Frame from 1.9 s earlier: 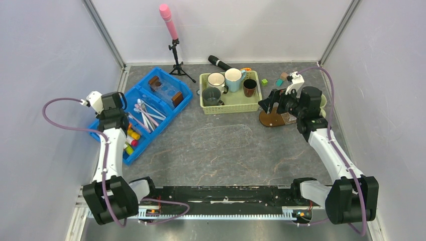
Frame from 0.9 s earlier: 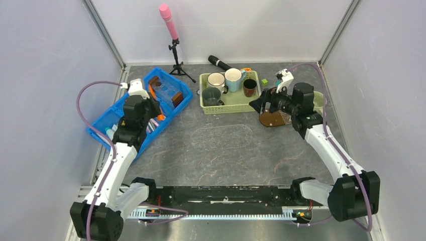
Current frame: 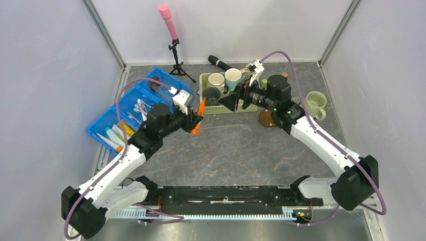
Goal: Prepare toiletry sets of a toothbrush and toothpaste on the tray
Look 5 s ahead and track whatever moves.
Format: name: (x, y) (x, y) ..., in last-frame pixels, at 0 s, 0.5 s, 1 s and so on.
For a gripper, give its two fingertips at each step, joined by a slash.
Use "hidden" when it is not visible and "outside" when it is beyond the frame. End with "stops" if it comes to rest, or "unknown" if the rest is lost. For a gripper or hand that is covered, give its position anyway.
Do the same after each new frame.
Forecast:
orange toothpaste tube: (199, 116) (210, 115) (219, 116) (222, 116) (224, 116) (229, 114) (252, 106) (275, 98) (292, 98) (301, 99) (303, 98)
robot's left gripper: (200, 115)/(203, 117) (208, 117)/(211, 120) (211, 117)/(213, 120) (214, 116)/(216, 119) (212, 112)/(219, 122) (209, 108)/(221, 124) (199, 105)/(215, 120) (174, 98)/(195, 107) (152, 98)/(174, 100) (139, 102)/(161, 100) (138, 103)/(160, 100)
robot's right gripper: (219, 100)/(229, 93) (215, 102)/(226, 99) (215, 105)/(224, 104) (218, 110)/(221, 109) (220, 110)/(220, 110) (228, 105)/(228, 105) (259, 94)/(259, 94) (282, 87)/(282, 87) (297, 87)/(297, 87) (308, 89)/(308, 89) (308, 90)/(308, 90)

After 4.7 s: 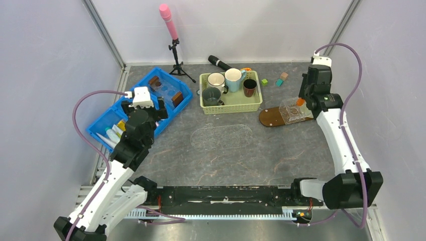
robot's right gripper: (308, 90)/(308, 90) (309, 88)/(309, 88) (309, 85)/(309, 85) (309, 84)/(309, 84) (308, 84)/(308, 84) (307, 87)/(307, 87) (306, 88)/(306, 88) (304, 92)/(304, 92) (304, 93)/(304, 93) (300, 93)/(308, 94) (297, 86)/(315, 89)

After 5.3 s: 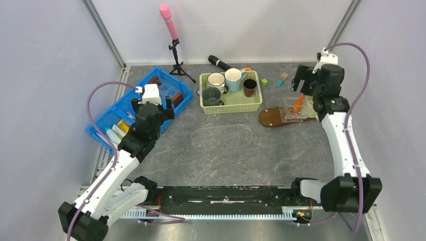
white toothpaste tube with orange cap: (109, 142) hidden (109, 142) (109, 142) (109, 142) (112, 141) (115, 138) (118, 135) hidden (138, 93) (183, 97)
robot's left gripper: (147, 105)/(168, 103) (131, 111)/(150, 102) (114, 130)/(129, 116) (115, 132)/(126, 118) (110, 136)/(121, 122) (112, 147)/(122, 135) (119, 148)/(127, 137) (123, 143)/(126, 138) (123, 132)/(127, 127) (140, 111)/(146, 108) (181, 110)/(186, 112)
robot's right gripper: (293, 81)/(313, 84) (264, 90)/(284, 87) (264, 91)/(284, 86) (265, 93)/(286, 89) (267, 94)/(287, 89) (268, 93)/(289, 89) (269, 93)/(290, 89) (269, 93)/(290, 89) (268, 94)/(289, 89) (259, 94)/(278, 86) (246, 96)/(260, 85)

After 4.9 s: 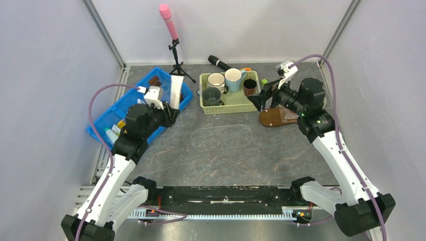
white toothpaste tube with orange cap: (176, 95) (204, 103) (220, 108) (224, 108) (233, 101) (262, 92) (286, 95) (293, 97) (293, 98) (292, 100) (290, 104)
robot's left gripper: (174, 109)/(179, 110) (200, 116)/(204, 120) (209, 118)/(213, 123) (212, 117)/(217, 122) (207, 109)/(221, 125) (179, 100)/(199, 109) (139, 103)/(161, 100) (140, 105)/(161, 102) stops
robot's right gripper: (248, 96)/(264, 85) (240, 89)/(254, 81) (232, 95)/(242, 89) (232, 99)/(234, 97) (237, 94)/(237, 94) (268, 81)/(268, 81) (294, 82)/(294, 82) (298, 84)/(298, 84) (300, 81)/(300, 81) (298, 87)/(298, 87) (296, 91)/(296, 91)

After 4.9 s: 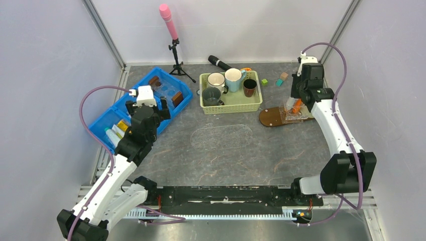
robot's left gripper: (142, 106)/(163, 103) (142, 106)/(163, 103) (142, 106)/(163, 103) (143, 107)/(164, 103) (143, 103)/(162, 96) (140, 108)/(148, 103) (142, 115)/(147, 111) (145, 114)/(146, 114) (140, 104)/(140, 103) (145, 115)/(146, 114) (145, 116)/(147, 114)
robot's right gripper: (296, 90)/(296, 90) (294, 92)/(298, 92) (290, 91)/(302, 91) (285, 81)/(304, 82) (271, 84)/(289, 82) (266, 88)/(284, 84) (266, 89)/(284, 84) (268, 89)/(286, 84) (267, 90)/(286, 83) (266, 93)/(285, 85) (266, 95)/(285, 87)

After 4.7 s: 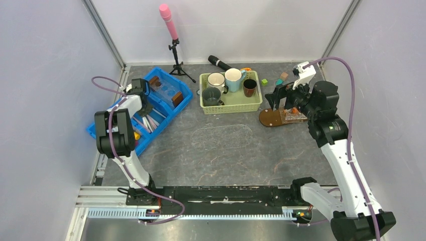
pink toothbrush: (146, 116) (146, 116) (146, 116) (146, 116) (147, 116) (148, 114) (145, 111) (150, 103) (172, 90) (199, 96) (228, 110)
robot's left gripper: (145, 115)/(147, 114) (145, 116)/(147, 115) (144, 115)/(147, 114) (145, 116)/(148, 114) (149, 115)/(149, 115) (146, 108)/(146, 108) (143, 106)/(143, 106) (146, 95)/(146, 95) (163, 81)/(163, 81) (207, 93)/(207, 93) (231, 107)/(231, 107)
robot's right gripper: (266, 94)/(285, 87) (266, 95)/(285, 87) (267, 96)/(286, 88) (267, 96)/(286, 88) (267, 96)/(286, 88) (268, 97)/(288, 88) (268, 98)/(286, 89) (263, 100)/(280, 90) (261, 100)/(277, 90) (255, 101)/(269, 89) (245, 98)/(255, 87)

